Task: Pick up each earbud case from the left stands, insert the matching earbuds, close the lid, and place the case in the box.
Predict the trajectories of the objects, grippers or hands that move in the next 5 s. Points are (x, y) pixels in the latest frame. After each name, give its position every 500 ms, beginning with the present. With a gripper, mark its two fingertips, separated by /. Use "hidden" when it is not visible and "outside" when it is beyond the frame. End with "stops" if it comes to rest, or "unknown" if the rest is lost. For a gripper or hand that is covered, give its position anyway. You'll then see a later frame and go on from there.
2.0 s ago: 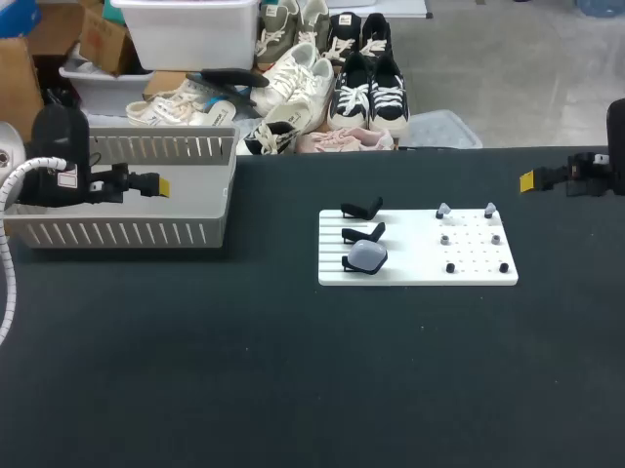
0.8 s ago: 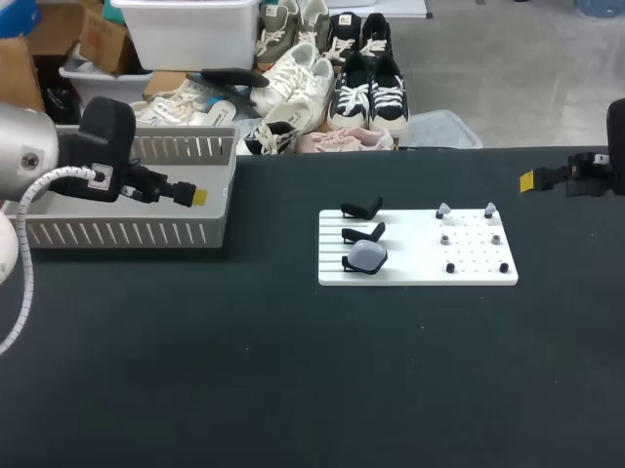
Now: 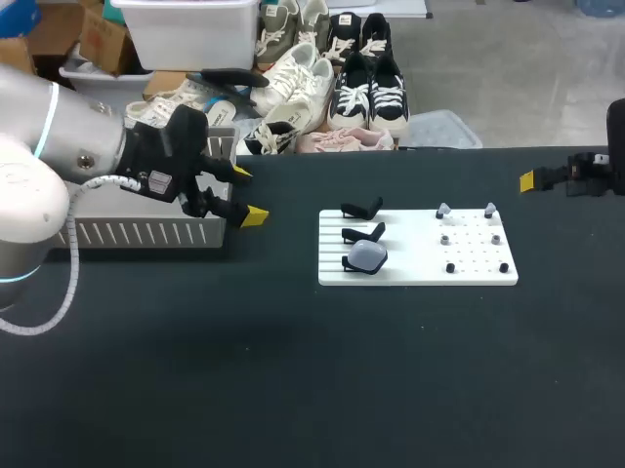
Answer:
lavender earbud case: (367, 255) (367, 255) (367, 255) (367, 255) (367, 255) (367, 255) (367, 255) (367, 255) (367, 253) (365, 243) (364, 233)
robot's left gripper: (249, 182)/(262, 217) (284, 197)/(288, 235) (316, 213)/(317, 252) (331, 224)/(333, 263) (339, 234)/(340, 264) (351, 241)/(351, 266) (354, 243)/(354, 268) (357, 245)/(357, 269) (360, 247)/(360, 265) (360, 248)/(361, 259) (356, 229)/(356, 240)

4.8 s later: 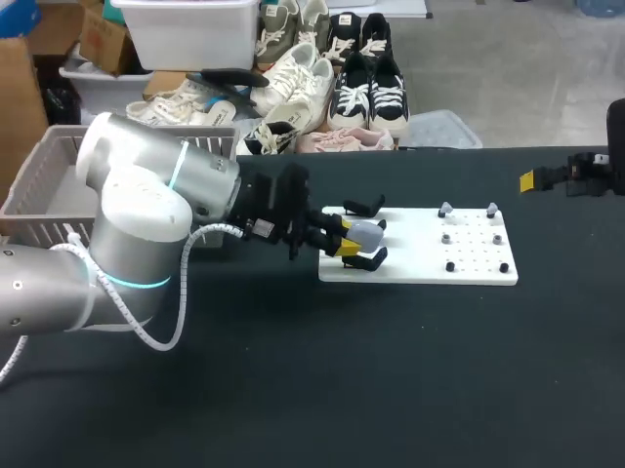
lavender earbud case: (363, 237) (364, 227) (370, 231) (376, 235) (377, 235) (384, 236) (394, 238) stops
robot's left gripper: (357, 236)/(357, 247) (359, 228)/(358, 240) (371, 233)/(371, 247) (370, 234)/(371, 249) (370, 234)/(372, 249) (378, 238)/(380, 253) (390, 238)/(391, 252) stops
robot's right gripper: (524, 185)/(567, 189) (524, 185)/(567, 189) (524, 185)/(567, 189) (524, 185)/(567, 189) (524, 185)/(567, 189) (509, 193)/(550, 190) (496, 225)/(534, 210) (472, 245)/(510, 225) (450, 254)/(489, 232) (428, 257)/(468, 235) (414, 256)/(454, 233)

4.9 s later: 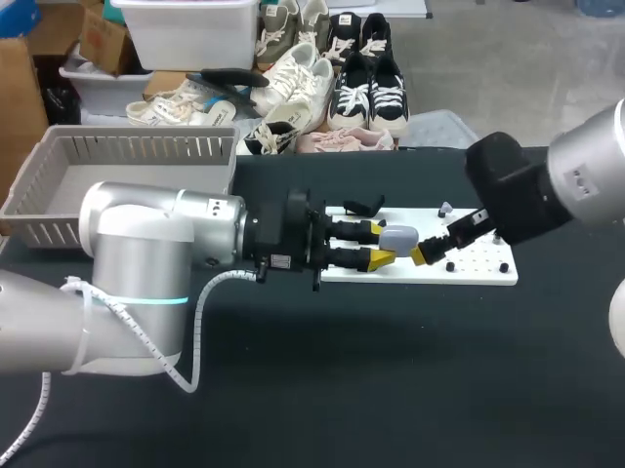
robot's right gripper: (416, 257)/(457, 234) (409, 252)/(450, 229) (407, 248)/(449, 225) (405, 230)/(447, 207) (443, 192)/(485, 163) (487, 200)/(535, 168) (481, 208)/(531, 178) (479, 213)/(515, 194) (483, 213)/(507, 202) stops

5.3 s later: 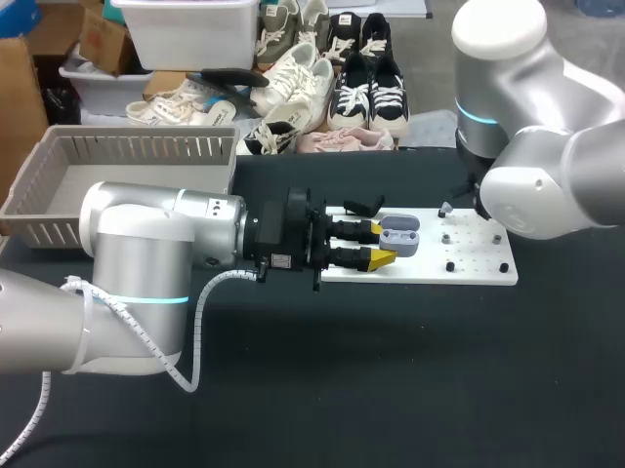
lavender earbud: hidden hidden hidden hidden hidden hidden hidden hidden (500, 231) (485, 221) (467, 217)
robot's right gripper: (489, 214)/(506, 207) (491, 214)/(499, 211) (493, 211)/(501, 208) (498, 202)/(506, 198) (492, 197)/(501, 193) (494, 216)/(503, 212) (496, 219)/(506, 215) (499, 238)/(511, 237) (498, 240)/(510, 239) (481, 230)/(494, 233) (458, 222)/(471, 224)

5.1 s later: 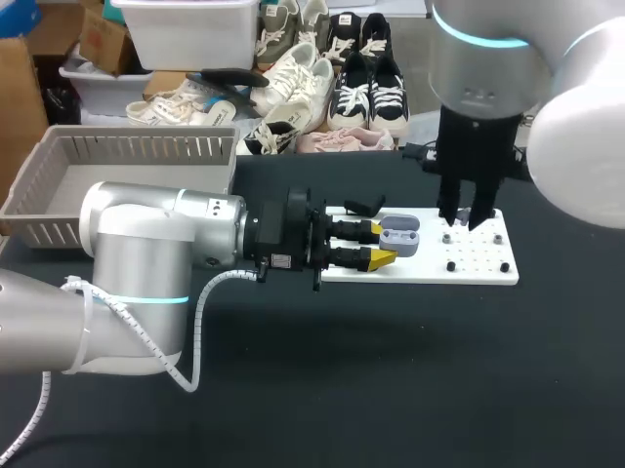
lavender earbud: (463, 216) (443, 225) (421, 222) (413, 224) (408, 226) (409, 227) (410, 228) (410, 231) stops
robot's right gripper: (458, 222)/(471, 224) (438, 230)/(450, 234) (417, 227)/(429, 229) (410, 227)/(422, 229) (404, 230)/(416, 232) (407, 233)/(418, 235) (408, 234)/(419, 236) (408, 236)/(419, 238) (394, 231)/(425, 237) (394, 201)/(427, 209) (430, 178)/(472, 193)

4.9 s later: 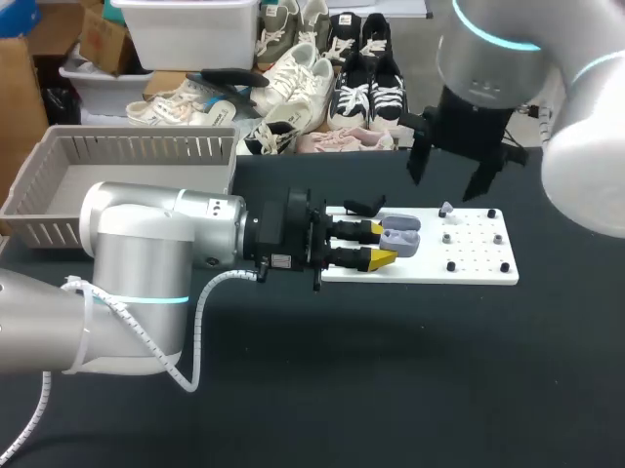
robot's right gripper: (422, 181)/(464, 195) (447, 173)/(484, 188) (448, 189)/(476, 200) (444, 200)/(471, 210) (443, 199)/(466, 209) (441, 200)/(463, 209) (441, 204)/(459, 212) (441, 205)/(458, 213) (442, 207)/(455, 213) (443, 208)/(451, 211) (444, 202)/(451, 206)

